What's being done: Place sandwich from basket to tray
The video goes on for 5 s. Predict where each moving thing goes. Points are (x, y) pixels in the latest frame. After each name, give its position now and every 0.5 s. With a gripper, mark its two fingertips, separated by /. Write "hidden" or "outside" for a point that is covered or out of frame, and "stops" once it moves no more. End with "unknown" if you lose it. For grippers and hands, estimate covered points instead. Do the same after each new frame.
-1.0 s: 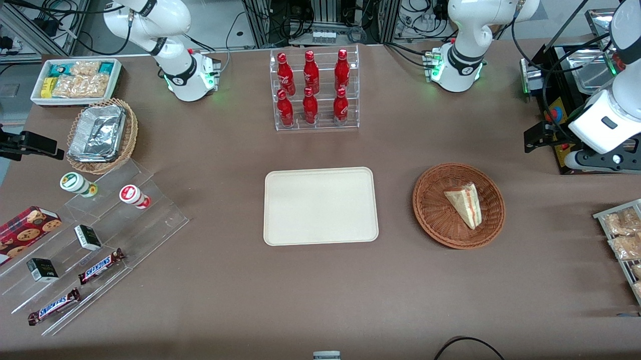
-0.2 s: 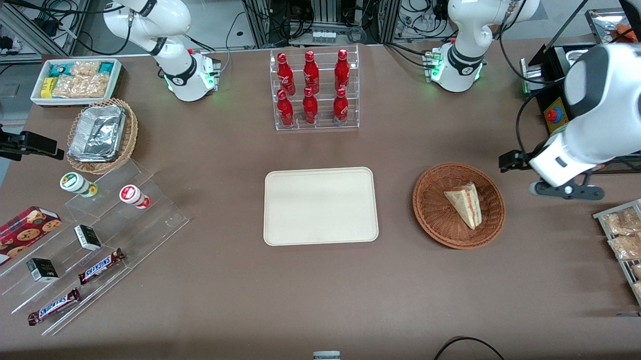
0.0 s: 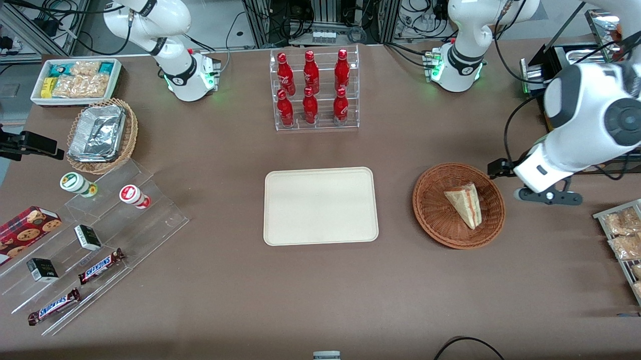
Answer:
triangular sandwich: (465, 204) (465, 204) (465, 204) (465, 204) (465, 205) (466, 207) (451, 209) (394, 212) (345, 212) (326, 210) (321, 208)
gripper: (492, 176)/(527, 179) (475, 186)/(505, 183) (467, 196)/(490, 182) (462, 201)/(481, 184) (456, 203)/(474, 188) (462, 201)/(470, 195) (450, 201)/(455, 198) (393, 200)/(398, 200) (341, 199)/(346, 199) (321, 197)/(326, 196) (317, 196)/(322, 195)

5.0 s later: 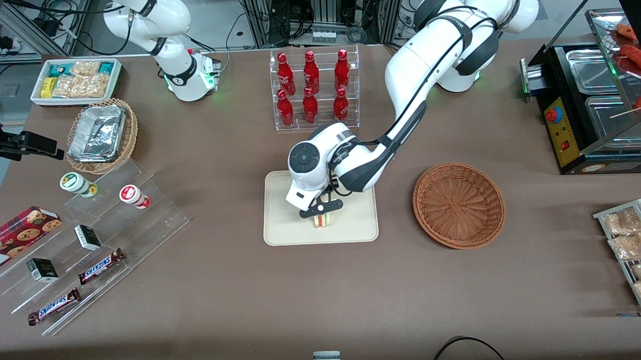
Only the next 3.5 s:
gripper: (317, 197)/(322, 195) (311, 200)/(326, 196) (302, 201)/(331, 193) (336, 203)/(368, 193) (393, 209)/(427, 204) (412, 206)/(448, 200) (457, 189)/(495, 189) (511, 155)/(551, 161)

